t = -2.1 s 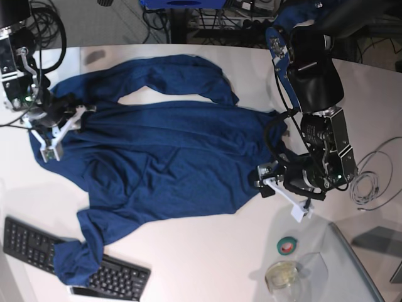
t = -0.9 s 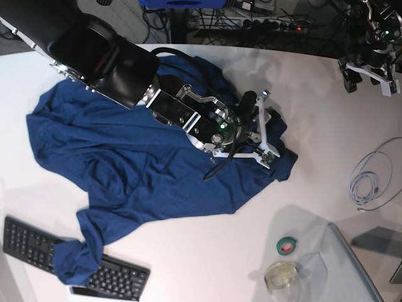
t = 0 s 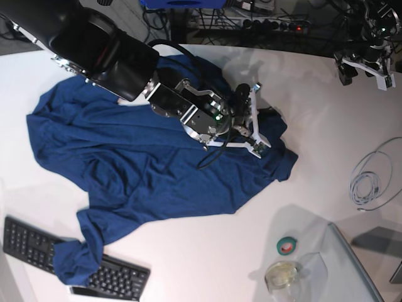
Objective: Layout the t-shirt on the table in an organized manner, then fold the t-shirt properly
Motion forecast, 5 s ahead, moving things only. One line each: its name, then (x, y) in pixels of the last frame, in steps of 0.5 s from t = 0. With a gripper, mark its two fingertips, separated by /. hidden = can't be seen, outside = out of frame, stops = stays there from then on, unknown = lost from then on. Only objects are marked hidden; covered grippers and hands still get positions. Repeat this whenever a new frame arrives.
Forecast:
robot's left gripper: (366, 75)/(344, 82) (365, 76)/(344, 83) (355, 80)/(333, 85) (351, 81)/(329, 86) (352, 80)/(330, 85) (352, 81)/(330, 86) (353, 82)/(330, 87) (353, 80)/(331, 85) (353, 81)/(331, 86) (361, 79)/(339, 85) (361, 79)/(339, 85)
robot's right gripper: (253, 121)/(247, 126) (270, 132)/(269, 132) (243, 172)/(242, 172) (228, 180)/(208, 185) (247, 157)/(226, 167) (234, 168)/(233, 168) (261, 157)/(250, 163) (240, 164)/(232, 168) (264, 154)/(259, 157) (240, 160)/(225, 167) (279, 141)/(279, 141)

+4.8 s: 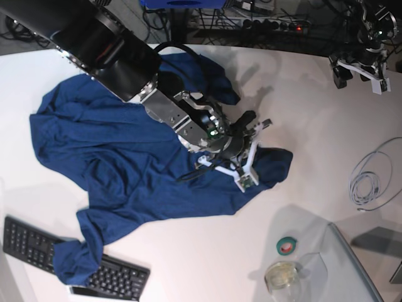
robot's left gripper: (361, 79)/(339, 85) (361, 81)/(339, 87) (344, 95)/(320, 98) (279, 100)/(253, 96) (268, 106)/(250, 112) (283, 105)/(267, 114) (286, 111)/(268, 119) (272, 105)/(266, 108) (279, 100)/(279, 100) (259, 123)/(259, 123) (297, 155)/(297, 155)
robot's right gripper: (251, 160)/(250, 161) (298, 111)/(289, 123) (211, 171)/(195, 176) (159, 153)/(144, 155) (155, 153)/(140, 155) (152, 151)/(137, 154) stops

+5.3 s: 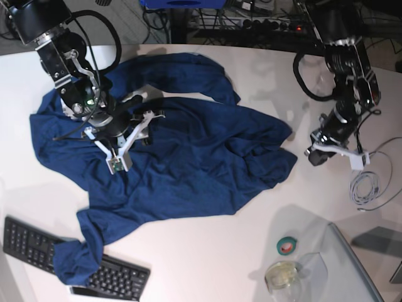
blue t-shirt: (155, 150) (155, 150) (155, 150) (155, 150) (155, 149) (157, 148) (157, 150) (157, 154) (157, 160) stops
robot's left gripper: (313, 161)/(313, 161) (304, 112)/(293, 116) (297, 120)/(285, 126) (288, 129)/(276, 135) (285, 123)/(285, 124) (288, 112)/(288, 113) (289, 111)/(288, 112) (290, 109)/(289, 110) (289, 106)/(288, 106) (290, 95)/(290, 95) (287, 93)/(287, 93)
robot's right gripper: (149, 147)/(134, 150) (149, 147)/(135, 150) (150, 147)/(135, 150) (149, 147)/(134, 150) (158, 96)/(144, 106) (181, 80)/(160, 99) (180, 82)/(178, 85) (171, 132)/(170, 133) (165, 186)/(157, 189) (43, 167)/(25, 157) (45, 142)/(33, 136)

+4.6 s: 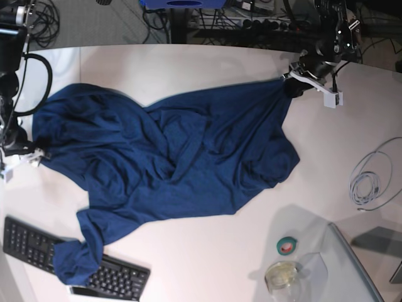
blue t-shirt: (160, 158) (160, 158) (158, 164) (159, 200) (141, 240) (81, 273) (131, 199) (135, 189) (139, 179) (141, 171) (144, 165)
robot's left gripper: (289, 95)/(288, 95) (288, 93)/(287, 93) (332, 119)/(331, 119) (312, 167)/(311, 167) outside (294, 299)/(293, 300) (283, 164)/(282, 165) (290, 143)/(289, 143) (296, 132)/(295, 133) (295, 118)/(294, 118) (315, 119)/(314, 119)
robot's right gripper: (41, 162)/(24, 152) (44, 136)/(44, 136) (12, 163)/(11, 162) (23, 197)/(23, 197) outside outside (13, 160)/(12, 160) (14, 135)/(13, 135) (15, 123)/(14, 123) (16, 113)/(16, 112) (19, 106)/(18, 106)

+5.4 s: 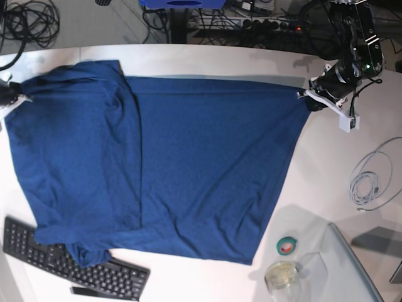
blue t-shirt: (147, 161) (147, 160) (149, 155) (150, 151) stops
robot's left gripper: (310, 107)/(309, 107) (311, 104)/(310, 104) (310, 96)/(309, 96) (310, 92)/(309, 92) (311, 86)/(307, 87) (352, 85)/(332, 94) (361, 87)/(361, 87) (357, 76)/(357, 76) stops
robot's right gripper: (17, 106)/(17, 106) (18, 105)/(17, 105) (18, 103)/(17, 103) (22, 102)/(10, 99) (18, 102)/(6, 98) (2, 125)/outside (104, 187)/(89, 188) (116, 177)/(102, 178) (109, 177)/(106, 177) (127, 186)/(111, 188) (133, 172)/(120, 174)

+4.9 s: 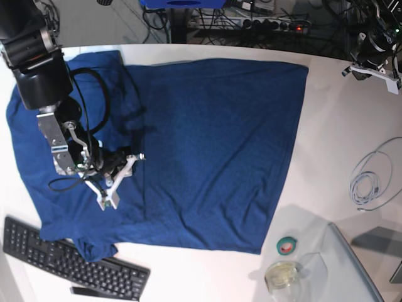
blue t-shirt: (151, 149) (152, 151) (153, 152) (154, 154) (156, 157) (156, 160) stops
robot's left gripper: (357, 76)/(357, 76) (353, 70)/(353, 70) (356, 72)/(356, 72) (357, 76)/(357, 76) (359, 76)/(359, 76) (359, 77)/(359, 77) (359, 76)/(359, 76) (359, 76)/(359, 76) (359, 78)/(359, 78) (345, 60)/(345, 60) (302, 58)/(302, 58)
robot's right gripper: (133, 174)/(119, 176) (128, 175)/(128, 175) (96, 214)/(96, 214) (67, 253)/(66, 253) (64, 284)/(63, 284) (89, 277)/(88, 277) (140, 270)/(139, 270) (174, 268)/(173, 268) (199, 258)/(174, 263) (124, 193)/(104, 196) (45, 157)/(28, 152)

